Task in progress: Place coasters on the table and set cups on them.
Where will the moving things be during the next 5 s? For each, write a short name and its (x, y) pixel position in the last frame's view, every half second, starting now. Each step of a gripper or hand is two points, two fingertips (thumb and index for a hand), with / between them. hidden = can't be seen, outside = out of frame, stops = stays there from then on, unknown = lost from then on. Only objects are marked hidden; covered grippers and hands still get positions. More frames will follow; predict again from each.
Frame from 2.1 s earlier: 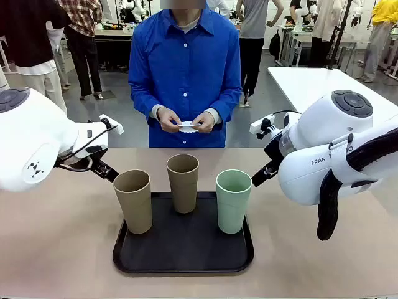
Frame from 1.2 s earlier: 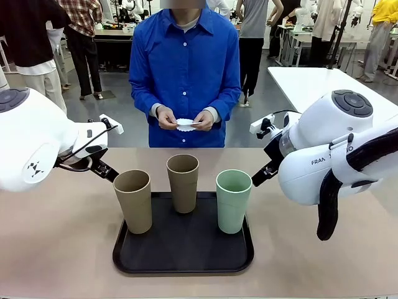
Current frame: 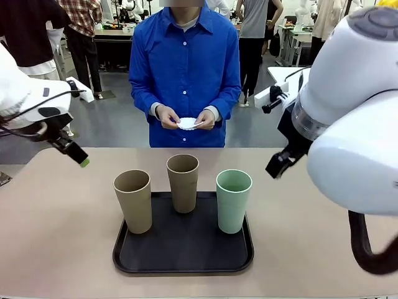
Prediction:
white scalloped coaster: (187, 124) (187, 123) (188, 123) (188, 124) (187, 124) (187, 124) (186, 123) (187, 134) (188, 145) (190, 156) (189, 167)
thin stack of white coasters: (192, 125) (192, 123) (192, 124) (192, 125) (192, 125) (191, 124) (190, 124) (192, 117) (194, 109) (195, 102) (194, 103)
hand on the left: (180, 121)/(178, 127) (180, 122)/(178, 127) (180, 123)/(179, 128) (180, 123)/(178, 128) (179, 123)/(177, 128) (178, 123)/(177, 128) (178, 123)/(177, 128) (178, 133)/(176, 137) (178, 143)/(175, 147) (178, 153)/(175, 156) (178, 161)/(173, 165)
hand on the right: (195, 123)/(195, 127) (194, 120)/(193, 125) (195, 121)/(193, 126) (195, 123)/(195, 128) (194, 122)/(194, 127) (193, 122)/(193, 126) (193, 121)/(192, 126) (196, 114)/(192, 119) (199, 107)/(193, 113) (203, 100)/(194, 106) (201, 101)/(192, 107)
robot's left gripper: (87, 162)/(65, 145) (73, 183)/(54, 167) (79, 176)/(61, 164) (46, 147)/(48, 166) (19, 152)/(20, 181) outside stops
robot's right gripper: (303, 150)/(275, 170) (311, 182)/(280, 201) (289, 178)/(260, 189) (320, 137)/(317, 114) (382, 149)/outside (382, 183)/(393, 144) (386, 191)/(393, 152) stops

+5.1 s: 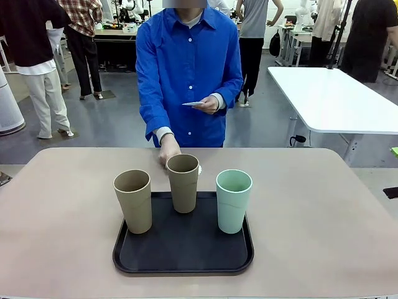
thin stack of white coasters: (193, 103) (185, 114) (172, 120) (167, 120) (172, 121) (183, 119) stops
hand on the left: (178, 163)/(173, 166) (177, 115)/(180, 123) (168, 120)/(168, 125) (164, 120)/(164, 125) (169, 121)/(169, 126) (179, 119)/(179, 124) (182, 118)/(182, 124) (182, 117)/(182, 123) (181, 117)/(182, 123) (178, 117)/(179, 123) (177, 116)/(178, 122)
hand on the right: (200, 102)/(192, 107) (193, 111)/(185, 116) (176, 119)/(173, 123) (172, 120)/(169, 125) (177, 120)/(173, 125) (188, 119)/(186, 124) (192, 118)/(191, 123) (194, 117)/(193, 122) stops
robot's right gripper: (387, 193)/(393, 155) (387, 193)/(393, 155) (387, 193)/(393, 155) (387, 193)/(393, 155) (387, 193)/(393, 155) (387, 193)/(393, 155) (389, 179)/(396, 149) (366, 147)/(364, 148) (323, 150)/(314, 161) (306, 172)/(297, 185) (304, 161)/(299, 174)

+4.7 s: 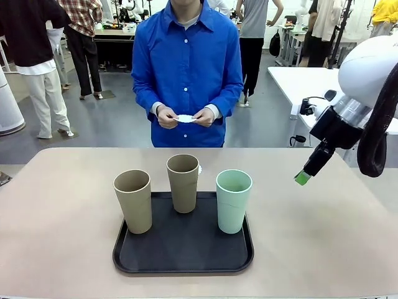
robot's right gripper: (308, 170)/(299, 182) (301, 155)/(301, 171) (286, 175)/(295, 197) (280, 188)/(292, 212) (278, 188)/(291, 213) (273, 174)/(281, 195) (264, 180)/(274, 202) (261, 179)/(268, 201) (251, 181)/(257, 202) (246, 185)/(252, 206) (243, 189)/(249, 209)

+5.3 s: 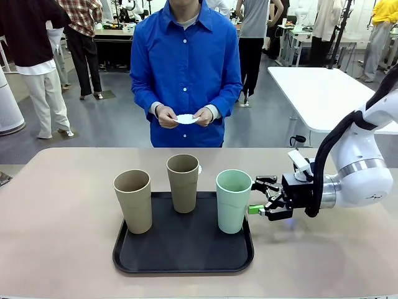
light green cup: (233, 201) (233, 200) (232, 200) (229, 199) (228, 200) (226, 200) (228, 191) (235, 163) (243, 135) (231, 118) (219, 102)
robot's right gripper: (242, 189)/(248, 210) (238, 192)/(245, 213) (232, 195)/(239, 215) (226, 195)/(233, 215) (223, 197)/(230, 217) (220, 206)/(223, 212) (222, 192)/(229, 210) (235, 142)/(242, 158) (236, 137)/(241, 152) (231, 97)/(234, 108) (216, 101)/(219, 110)

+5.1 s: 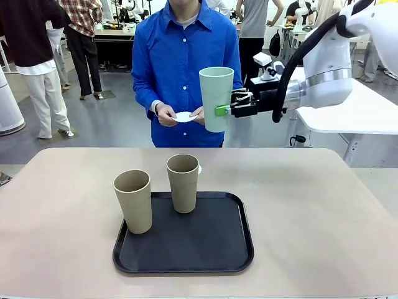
light green cup: (216, 98) (215, 99) (209, 106) (201, 117) (195, 125) (194, 125) (193, 127) (190, 133) (187, 140) (187, 141) (187, 144)
robot's right gripper: (213, 102)/(216, 111) (211, 103)/(214, 112) (207, 114)/(210, 122) (196, 123)/(198, 132) (192, 127)/(194, 137) (192, 127)/(195, 137) (190, 128)/(192, 138) (184, 135)/(185, 145) (184, 141)/(185, 151) (185, 142)/(185, 152) (185, 145)/(186, 154)

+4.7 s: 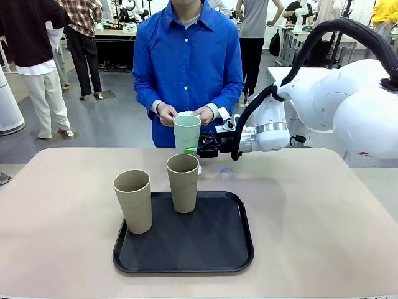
light green cup: (187, 141) (187, 146) (187, 147) (186, 149) stops
robot's right gripper: (185, 142)/(185, 152) (185, 146)/(186, 156) (184, 147)/(185, 157) (184, 150)/(185, 160) (185, 149)/(186, 161) (185, 150)/(187, 161) (186, 149)/(187, 160) (187, 149)/(188, 160) (188, 149)/(189, 160) (189, 149)/(192, 160) (195, 147)/(198, 158)

